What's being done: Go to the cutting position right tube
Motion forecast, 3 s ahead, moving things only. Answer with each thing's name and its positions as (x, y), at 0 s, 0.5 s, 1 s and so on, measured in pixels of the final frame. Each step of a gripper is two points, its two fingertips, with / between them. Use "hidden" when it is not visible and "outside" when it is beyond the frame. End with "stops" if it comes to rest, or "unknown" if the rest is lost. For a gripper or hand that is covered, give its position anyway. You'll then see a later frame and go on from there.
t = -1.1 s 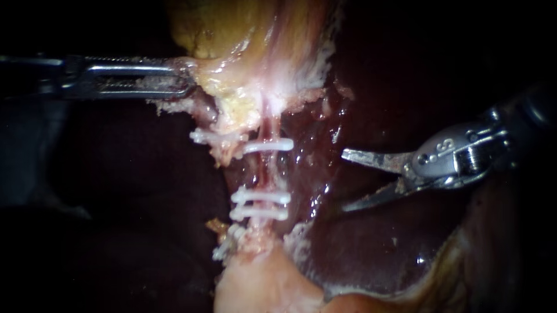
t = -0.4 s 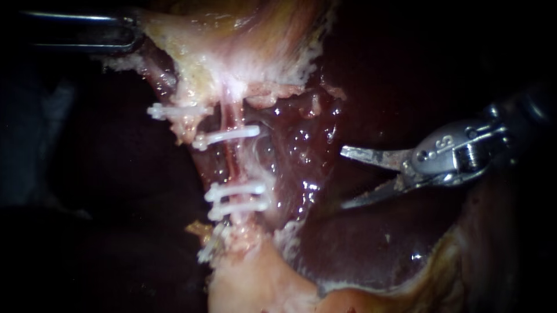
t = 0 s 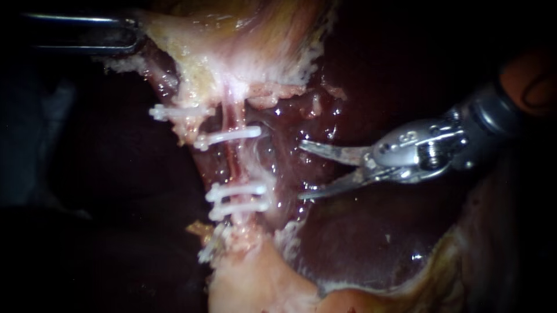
red tube with white clips: (235, 158) (236, 158) (231, 160) (225, 161) (226, 168) (231, 173) (234, 175)
right gripper: (301, 144)/(298, 197) (248, 146)/(243, 193) (221, 154)/(216, 198) (184, 156)/(182, 197) (175, 163)/(175, 208) (175, 169)/(179, 217) (178, 170)/(183, 219)

